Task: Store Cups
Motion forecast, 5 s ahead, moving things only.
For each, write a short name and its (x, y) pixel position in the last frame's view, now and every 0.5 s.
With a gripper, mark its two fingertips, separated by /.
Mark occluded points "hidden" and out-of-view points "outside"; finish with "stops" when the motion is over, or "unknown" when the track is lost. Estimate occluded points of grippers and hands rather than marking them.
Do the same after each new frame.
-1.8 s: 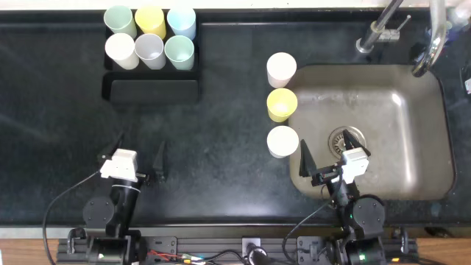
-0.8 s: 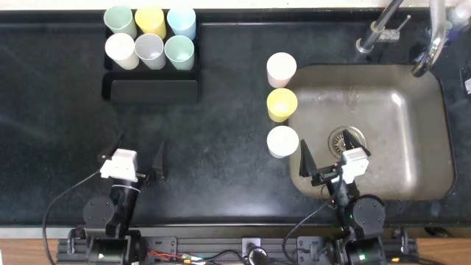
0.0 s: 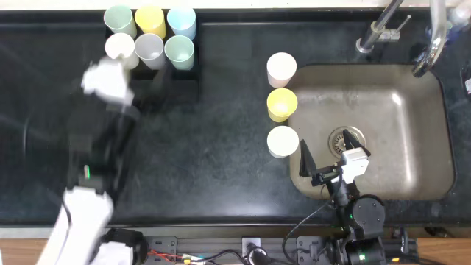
pink cup: (281, 70) (281, 70) (281, 70) (280, 69) (270, 58) (201, 47) (113, 64) (114, 77) (115, 78) (114, 80) (114, 83)
robot's left gripper: (125, 56)/(166, 62) (236, 42)/(276, 48) (249, 74)/(283, 72) (254, 64)/(280, 61) (262, 64)/(263, 64) (156, 15)/(156, 14) (102, 83)/(102, 83) (100, 88)/(100, 87) (106, 87)/(106, 87) (103, 90)/(103, 90) (104, 94)/(107, 91)

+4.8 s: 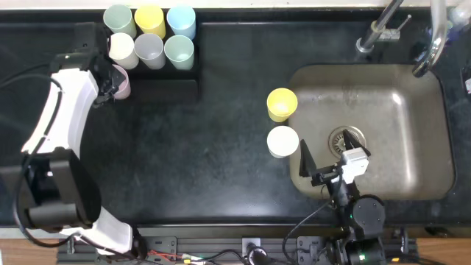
yellow cup: (281, 105) (281, 105) (281, 105) (281, 105) (281, 105) (279, 101) (276, 95) (181, 62) (144, 77) stops
robot's left gripper: (104, 91)/(104, 91) (101, 98)/(111, 86) (102, 60)/(128, 34) (232, 80)/(265, 75) (245, 94)/(276, 91) (255, 99)/(268, 98) (263, 95)/(264, 95) (168, 57)/(169, 56) (129, 99)/(130, 99) (138, 97)/(139, 96) (145, 95)/(145, 95)

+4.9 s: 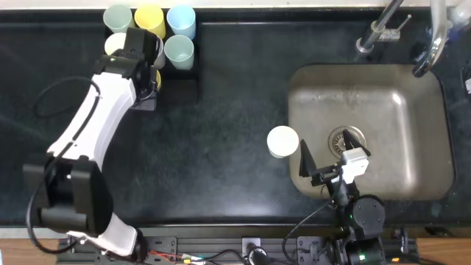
robot's left gripper: (145, 94)/(145, 94) (147, 98)/(147, 97) (143, 106)/(144, 82) (60, 20)/outside (80, 91)/(128, 88) (102, 127)/(144, 126) (114, 137)/(153, 137) stops
robot's right gripper: (306, 141)/(345, 132) (306, 141)/(345, 132) (306, 141)/(345, 132) (306, 141)/(345, 132) (306, 141)/(345, 132) (306, 141)/(345, 132) (306, 141)/(345, 132) (306, 141)/(345, 132) (306, 141)/(345, 132) (307, 140)/(346, 131) (303, 126)/(345, 117)

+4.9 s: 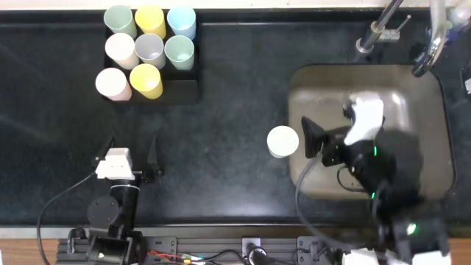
white cup: (283, 141) (283, 141) (283, 141) (284, 140) (276, 111) (254, 87) (215, 83) (184, 82) stops
robot's right gripper: (306, 122)/(350, 112) (292, 142)/(328, 137) (293, 143)/(327, 136) (294, 140)/(311, 136) (299, 138)/(300, 138) (267, 47)/(267, 47) (209, 65)/(209, 65) (201, 79)/(201, 79) stops

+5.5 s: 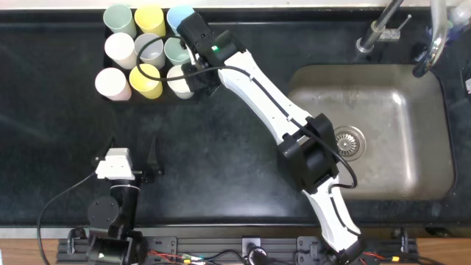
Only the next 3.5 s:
robot's right gripper: (196, 82)/(206, 78) (211, 44)/(238, 34) (312, 82)/(359, 75) (317, 143)/(361, 135) (311, 138)/(354, 128) (301, 142)/(342, 130) (304, 141)/(344, 131) (308, 140)/(349, 131)

